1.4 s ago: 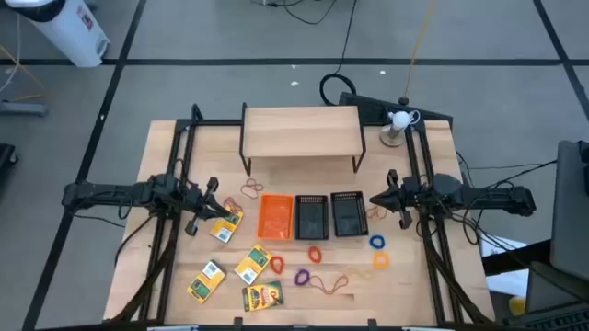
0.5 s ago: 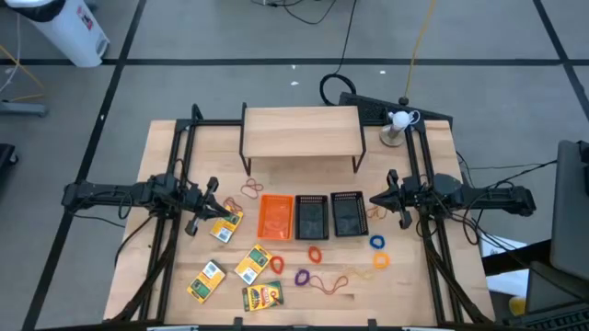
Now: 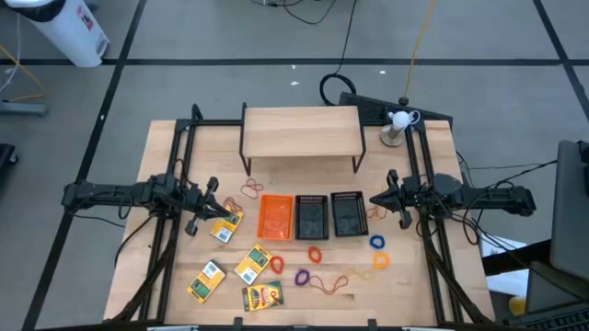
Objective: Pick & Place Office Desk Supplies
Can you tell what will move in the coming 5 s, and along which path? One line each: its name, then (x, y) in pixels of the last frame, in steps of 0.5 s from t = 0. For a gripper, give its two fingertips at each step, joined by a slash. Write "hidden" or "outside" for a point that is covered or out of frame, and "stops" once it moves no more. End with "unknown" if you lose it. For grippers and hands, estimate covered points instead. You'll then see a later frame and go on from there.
robot's left gripper: (231, 215)/(230, 216) (231, 215)/(230, 216) (231, 215)/(230, 216) (231, 215)/(230, 216) (231, 213)/(230, 214) (228, 210)/(228, 211) (230, 207)/(229, 208) (237, 189)/(237, 190) (239, 191)/(240, 192) stops

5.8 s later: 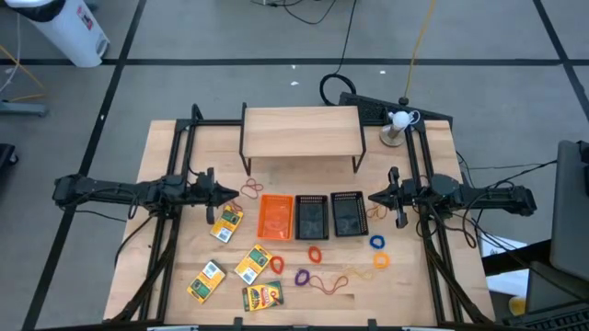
robot's left gripper: (240, 194)/(240, 195) (237, 197)/(237, 198) (235, 208)/(235, 209) (235, 211)/(235, 213) (233, 207)/(235, 217) (234, 201)/(235, 213) (236, 204)/(236, 214) (235, 208)/(235, 212) (235, 211)/(235, 211) (235, 208)/(235, 208) (235, 209)/(235, 213)

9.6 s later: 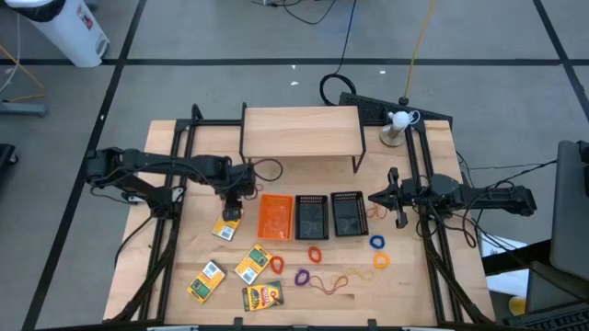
yellow crayon box: (228, 222) (228, 222) (227, 222) (225, 228) (223, 234) (224, 235) (229, 234) hidden hidden (270, 198) (273, 199)
robot's left gripper: (238, 199)/(239, 209) (236, 200)/(237, 210) (234, 205)/(234, 215) (232, 213)/(232, 220) (223, 222)/(223, 222) (221, 223)/(221, 223) (228, 220)/(228, 220) (233, 211)/(233, 211) (253, 189)/(253, 189) (265, 190)/(265, 190) (269, 196)/(269, 196)

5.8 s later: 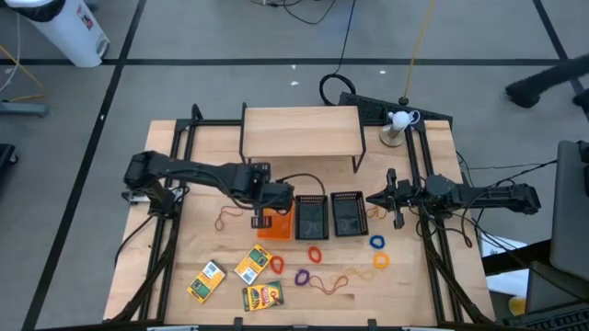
robot's left gripper: (267, 196)/(267, 196) (267, 190)/(267, 192) (267, 191)/(268, 201) (247, 200)/(249, 212) (252, 208)/(253, 218) (246, 228)/(245, 238) (221, 250)/(219, 257) (217, 254)/(214, 261) (218, 254)/(215, 261) (215, 255)/(213, 263) (220, 257)/(217, 265)

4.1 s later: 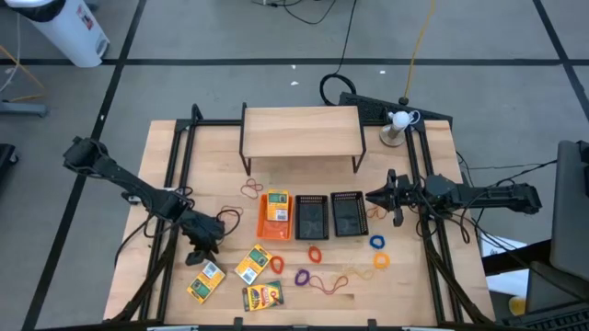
yellow crayon box: (206, 281) (206, 281) (206, 281) (206, 281) (206, 281) (205, 283) (209, 286) (219, 283) (232, 275) (257, 241) (271, 210)
robot's left gripper: (218, 254)/(215, 261) (216, 257)/(214, 264) (220, 257)/(217, 265) (221, 257)/(219, 265) (221, 257)/(219, 266) (219, 261)/(217, 266) (214, 268)/(214, 269) (220, 267)/(220, 267) (231, 258)/(231, 258) (251, 225)/(251, 225) (265, 199)/(265, 199)

